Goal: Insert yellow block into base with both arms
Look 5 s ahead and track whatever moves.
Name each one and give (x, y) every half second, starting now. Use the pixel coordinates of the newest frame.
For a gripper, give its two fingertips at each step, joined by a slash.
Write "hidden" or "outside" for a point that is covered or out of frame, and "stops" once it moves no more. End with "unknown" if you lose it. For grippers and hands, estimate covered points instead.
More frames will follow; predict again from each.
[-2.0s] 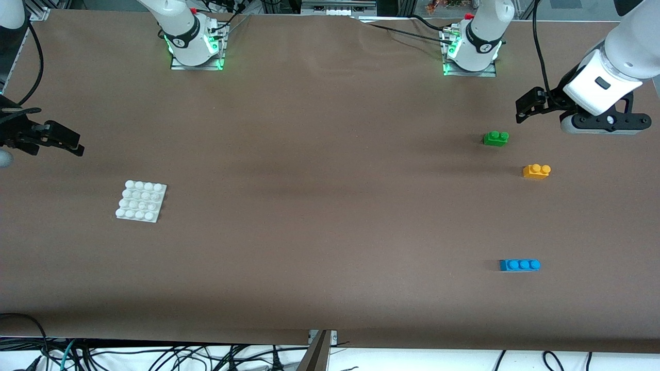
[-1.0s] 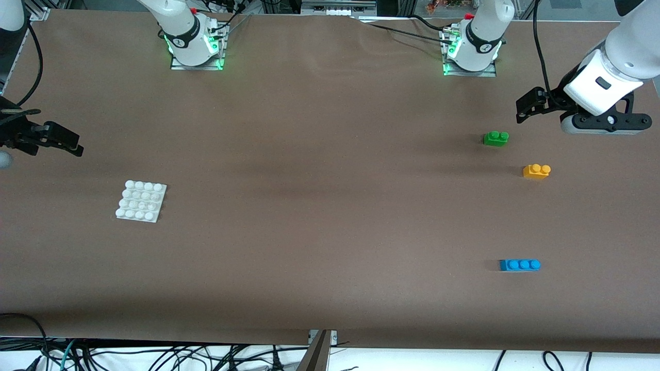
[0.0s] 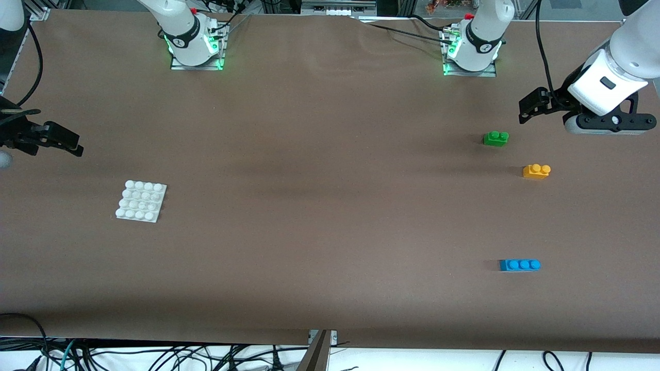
white studded base plate: (141, 201) (141, 201) (141, 201) (141, 201) (141, 201) (141, 201) (141, 201) (141, 201) (141, 201) (157, 204) (182, 209)
robot's right gripper: (38, 151)/(79, 152) (38, 151)/(79, 152) (38, 151)/(79, 152) (40, 152)/(81, 154) (59, 165)/(96, 167) (86, 193)/(117, 197) (110, 202)/(138, 206) (118, 200)/(145, 204) (117, 198)/(144, 202) (120, 199)/(147, 203) (153, 211)/(180, 211)

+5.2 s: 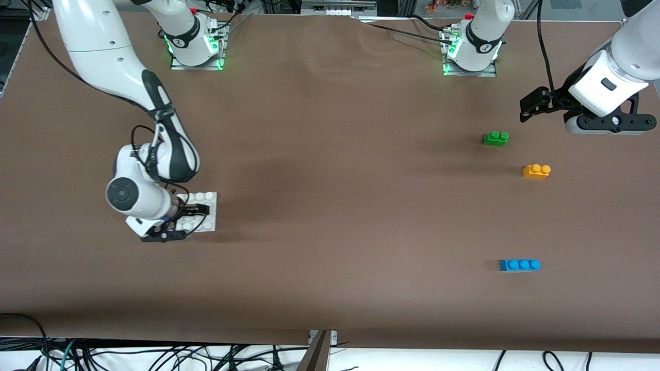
white studded base plate: (194, 211) (237, 209) (283, 204) (300, 200) (316, 196) stops
robot's right gripper: (173, 215)/(200, 213) (219, 210)/(246, 211) (265, 203)/(291, 206) (304, 194)/(330, 193) (317, 191)/(344, 191) (313, 198)/(340, 198) (289, 205)/(316, 210) (297, 199)/(323, 203) stops

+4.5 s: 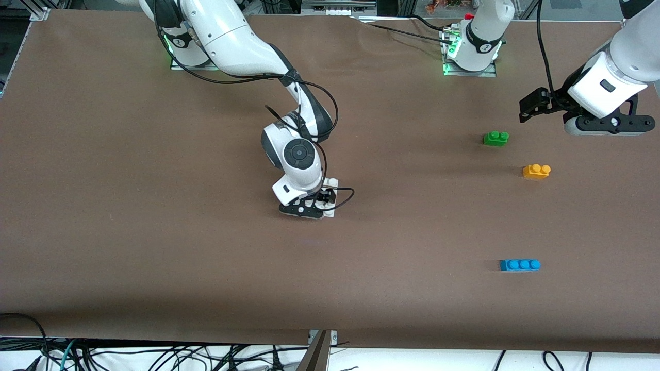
yellow block: (536, 171) (536, 171) (536, 171) (536, 171) (536, 171) (536, 171) (536, 171) (535, 171) (536, 172) (535, 176) (524, 180)
robot's left gripper: (522, 118)/(562, 119) (522, 119)/(562, 119) (522, 119)/(562, 119) (541, 136)/(579, 133) (560, 162)/(597, 163) (554, 179)/(585, 182) (530, 171)/(557, 174) (523, 170)/(549, 173) (524, 172)/(542, 174) (529, 174)/(549, 178) (498, 180)/(521, 186)
robot's right gripper: (297, 198)/(323, 203) (301, 198)/(327, 202) (291, 203)/(319, 207) (256, 218)/(288, 221) (186, 235)/(222, 234) (102, 219)/(143, 220) (13, 188)/(53, 193) (7, 163)/(49, 168) (19, 162)/(62, 166) stops

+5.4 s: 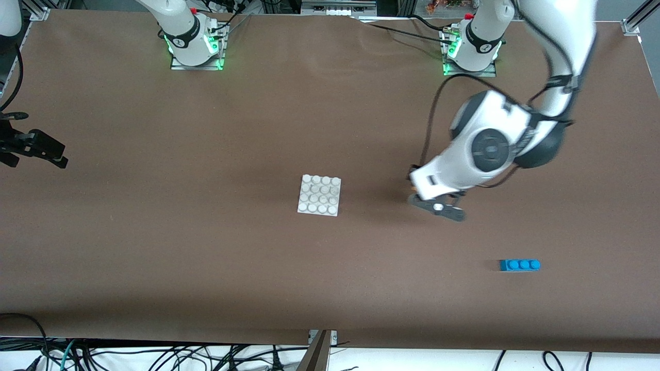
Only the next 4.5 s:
robot's left gripper: (411, 182)/(432, 190) (346, 179)/(367, 184) (322, 181)/(342, 184) (312, 186)/(331, 189) (310, 186)/(329, 189) (310, 185)/(328, 189) (308, 185)/(330, 189) (309, 181)/(337, 186) (349, 178)/(382, 178) (435, 178)/(474, 173)

